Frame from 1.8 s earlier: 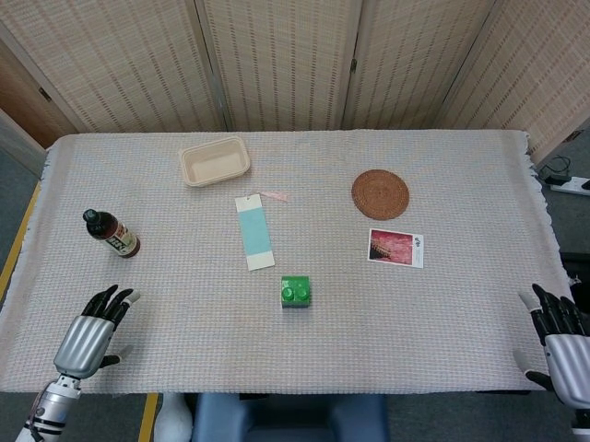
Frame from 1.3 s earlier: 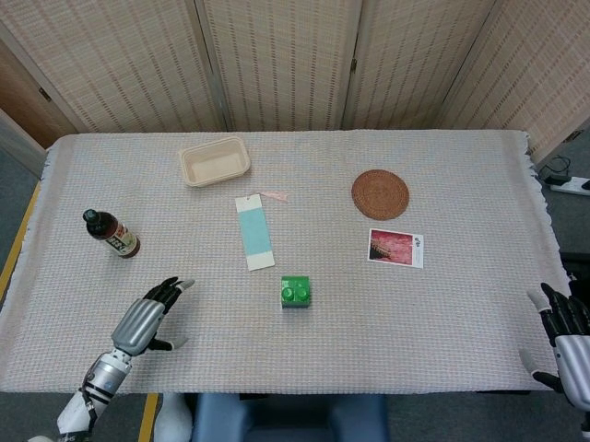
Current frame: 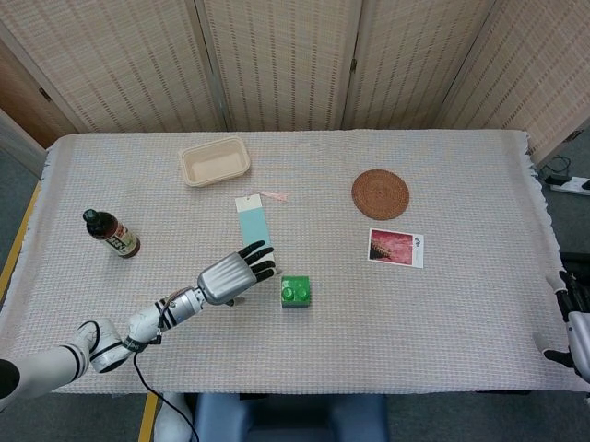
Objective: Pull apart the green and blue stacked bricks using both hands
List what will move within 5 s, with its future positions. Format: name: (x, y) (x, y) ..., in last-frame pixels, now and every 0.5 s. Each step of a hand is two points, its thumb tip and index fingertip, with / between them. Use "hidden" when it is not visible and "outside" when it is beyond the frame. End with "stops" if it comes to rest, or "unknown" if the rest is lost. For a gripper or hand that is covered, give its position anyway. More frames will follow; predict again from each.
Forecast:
green toy brick: (296, 290) (296, 290) (296, 290) (296, 290) (291, 291) (288, 290) (283, 285) (276, 278) (272, 272) (268, 263) (266, 255)
blue toy brick: (296, 295) (296, 295) (296, 295) (296, 295) (291, 295) (290, 293) (288, 288) (281, 280) (278, 272) (278, 262) (277, 255)
left robot hand: (244, 298)/(281, 271) (266, 311)/(308, 287) (275, 308)/(315, 285) (280, 309)/(319, 285) (276, 308)/(308, 288) (275, 306)/(304, 288) (271, 301)/(300, 283) (264, 293)/(291, 275) (261, 288)/(287, 266) (261, 279)/(284, 254) (260, 272)/(281, 245)
right robot hand: (535, 333)/(548, 275) (535, 339)/(546, 280) (539, 341)/(551, 283) (543, 340)/(556, 283) (544, 339)/(557, 282) (541, 340)/(553, 282) (531, 340)/(541, 282) (497, 327)/(501, 268) (434, 294)/(431, 240) (370, 274)/(362, 226) (327, 269)/(315, 223)

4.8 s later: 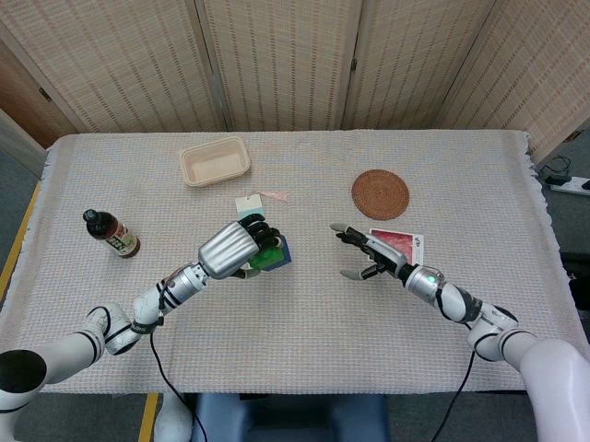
green toy brick: (265, 255) (267, 256) (272, 258) (273, 259) (273, 259) (273, 257) (270, 253) (244, 257) (208, 277) (172, 278) (171, 283)
blue toy brick: (276, 254) (278, 255) (283, 256) (284, 256) (285, 254) (289, 250) (293, 249) (316, 250) (379, 257) (418, 265) (410, 275)
left robot hand: (259, 272)/(280, 244) (261, 274)/(282, 246) (265, 274)/(287, 247) (266, 275)/(288, 249) (266, 274)/(288, 248) (265, 274)/(287, 247) (264, 270)/(285, 243) (241, 275)/(259, 246) (205, 295)/(221, 266) (168, 296)/(184, 265) (167, 301)/(183, 271)
right robot hand: (341, 272)/(331, 226) (305, 265)/(292, 219) (290, 270)/(277, 225) (288, 271)/(277, 231) (287, 271)/(277, 232) (289, 268)/(280, 230) (294, 266)/(288, 229) (323, 267)/(313, 231) (386, 275)/(372, 238) (422, 283)/(413, 244) (415, 293)/(406, 258)

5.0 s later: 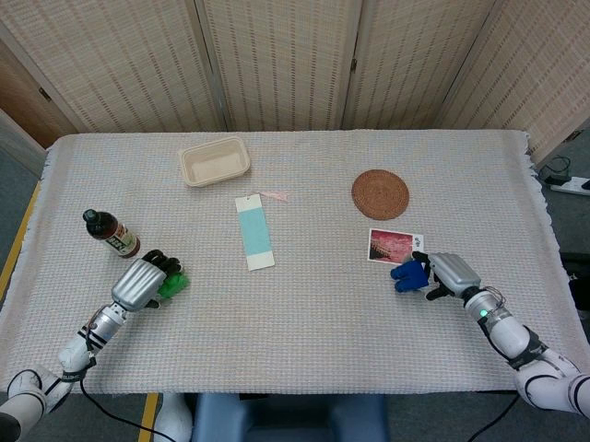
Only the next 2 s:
blue toy brick: (410, 275) (389, 271) stops
left robot hand: (167, 301)/(183, 271) (169, 300)/(187, 254) (164, 300)/(184, 249) (114, 297)/(112, 245) (87, 304)/(85, 249)
right robot hand: (415, 293)/(406, 258) (415, 290)/(403, 243) (430, 281)/(416, 230) (518, 297)/(526, 236) (549, 312)/(565, 255)

